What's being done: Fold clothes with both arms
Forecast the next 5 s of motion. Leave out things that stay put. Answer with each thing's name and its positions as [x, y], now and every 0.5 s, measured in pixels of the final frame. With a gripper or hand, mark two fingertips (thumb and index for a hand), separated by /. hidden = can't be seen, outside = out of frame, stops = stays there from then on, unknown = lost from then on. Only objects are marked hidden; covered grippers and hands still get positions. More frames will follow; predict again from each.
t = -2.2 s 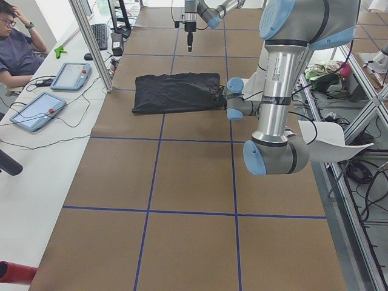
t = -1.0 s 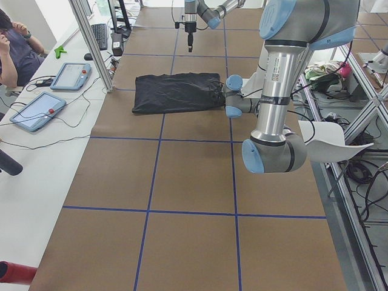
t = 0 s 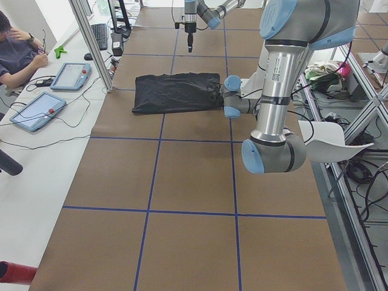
hand (with wristwatch) on the right: [12, 33]/[8, 30] [12, 31]/[8, 28] [12, 30]/[8, 28] [12, 31]/[8, 28] [12, 30]/[8, 28] [12, 29]/[8, 27] [12, 28]/[9, 25] [12, 27]/[11, 22] [13, 27]/[13, 21] stops
robot's left gripper: [221, 105]/[217, 96] [220, 101]/[218, 97] [218, 96]/[218, 95] stops
robot's right gripper: [191, 52]/[191, 50] [191, 52]/[192, 50] [195, 55]/[196, 52] [205, 68]/[206, 64] [209, 72]/[210, 68] [209, 73]/[210, 69] [210, 74]/[211, 70] [212, 76]/[213, 71] [213, 76]/[214, 72] stops

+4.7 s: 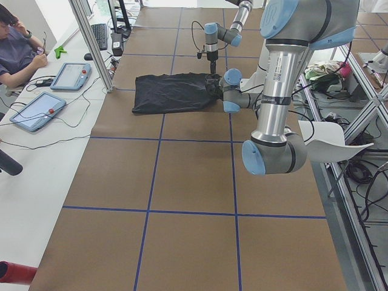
black garment: [176, 93] [176, 93] [176, 93] [176, 93] [176, 93] [176, 93] [176, 93] [176, 92] [181, 90] [183, 89] [180, 89]
hand (bare wrist) on the left: [43, 54]/[46, 54] [43, 54]/[46, 54] [43, 54]/[46, 54] [37, 51]/[39, 50] [30, 47]/[31, 46] [23, 43]/[22, 41] [14, 39]/[14, 37] [5, 35]/[7, 33] [2, 33]/[5, 30] [8, 35]/[11, 33] [25, 44]/[28, 44]
hand (with wristwatch) on the right: [13, 25]/[13, 19] [13, 25]/[13, 17] [12, 25]/[11, 18] [16, 28]/[15, 22] [21, 32]/[20, 27] [26, 37]/[25, 32] [22, 35]/[21, 31] [16, 31]/[14, 27] [14, 29]/[12, 24] [20, 32]/[20, 28] [37, 41]/[40, 39]
robot's left gripper: [217, 93]/[217, 93] [217, 93]/[217, 92] [217, 93]/[217, 92] [217, 93]/[217, 92] [217, 92]/[217, 92] [217, 92]/[217, 92] [217, 92]/[217, 92] [218, 90]/[218, 90] [218, 91]/[218, 91] [221, 91]/[221, 91] [221, 81]/[221, 81]
robot's right gripper: [214, 78]/[215, 73] [214, 78]/[215, 73] [214, 78]/[215, 73] [214, 78]/[215, 73] [214, 78]/[215, 74] [214, 78]/[215, 75] [214, 78]/[214, 77] [214, 77]/[214, 77] [224, 71]/[224, 71] [229, 67]/[229, 67] [219, 60]/[219, 60]

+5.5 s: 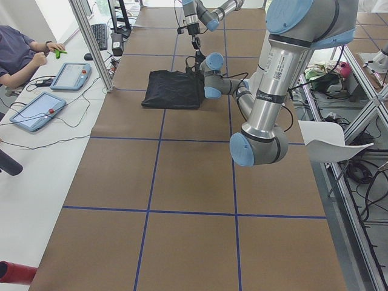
black garment: [176, 89] [171, 89] [168, 89] [166, 89] [164, 89] stops
hand (bare wrist) on the left: [43, 53]/[46, 56] [48, 53]/[51, 55] [51, 53]/[53, 56] stops
robot's left gripper: [197, 77]/[196, 76] [172, 79]/[171, 78] [157, 81]/[157, 81] [152, 87]/[152, 87] [145, 89]/[145, 88] [140, 91]/[140, 90] [139, 91]/[139, 89] [138, 94]/[131, 81] [136, 93]/[129, 80] [140, 93]/[135, 79] [142, 90]/[137, 76]
robot's right gripper: [199, 55]/[199, 55] [181, 54]/[181, 54] [159, 54]/[159, 54] [153, 60]/[153, 60] [151, 64]/[151, 64] [152, 66]/[152, 66] [152, 67]/[152, 67] [147, 63]/[149, 62] [145, 62]/[152, 59] [151, 67]/[156, 63] [157, 70]/[158, 66]

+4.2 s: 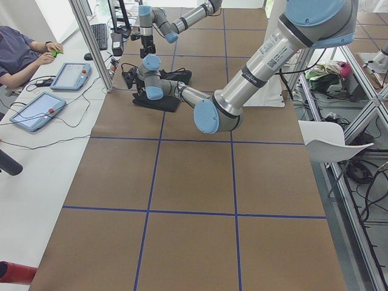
robot's left gripper: [137, 93]/[131, 79] [141, 92]/[136, 78] [142, 90]/[137, 75] [142, 89]/[137, 75] [142, 89]/[137, 74] [142, 89]/[137, 74] [143, 89]/[138, 74] [143, 89]/[138, 74] [143, 88]/[138, 74] [143, 88]/[138, 74] [152, 92]/[148, 77]
robot's right gripper: [146, 64]/[153, 60] [153, 68]/[158, 65] [159, 70]/[159, 66] [161, 69]/[161, 66] [165, 72]/[163, 69] [165, 73]/[163, 71] [163, 71]/[163, 71] [160, 68]/[160, 68] [159, 68]/[159, 68] [158, 69]/[157, 67] [152, 51]/[152, 46]

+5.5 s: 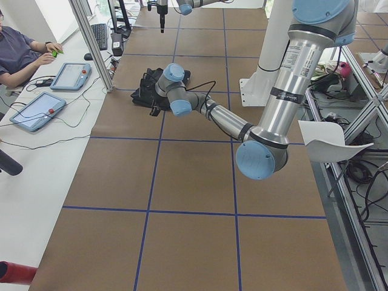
robot's left gripper: [151, 114]/[152, 99] [136, 141]/[143, 128] [133, 168]/[143, 153] [133, 178]/[144, 162] [136, 192]/[146, 176] [146, 205]/[157, 187] [165, 217]/[173, 196] [166, 208]/[174, 188] [163, 210]/[172, 190] stops
robot's right gripper: [163, 32]/[163, 26] [173, 22]/[172, 16] [177, 14]/[177, 9] [180, 11]/[181, 6] [185, 10]/[185, 5] [188, 11]/[189, 6] [191, 12]/[192, 8] [192, 13]/[193, 8] [193, 11]/[194, 6] [194, 5]/[195, 0] [197, 2]/outside

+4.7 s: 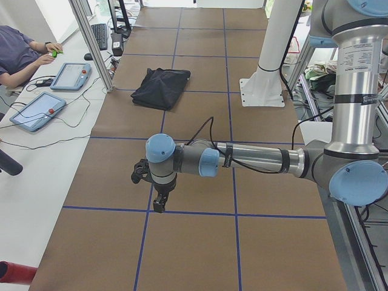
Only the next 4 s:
hand (bare wrist) on the left: [52, 55]/[55, 58] [52, 55]/[55, 58] [52, 55]/[55, 58] [52, 55]/[55, 58] [52, 55]/[55, 58] [51, 55]/[55, 58] [51, 54]/[55, 57] [49, 53]/[54, 55] [44, 50]/[49, 52]

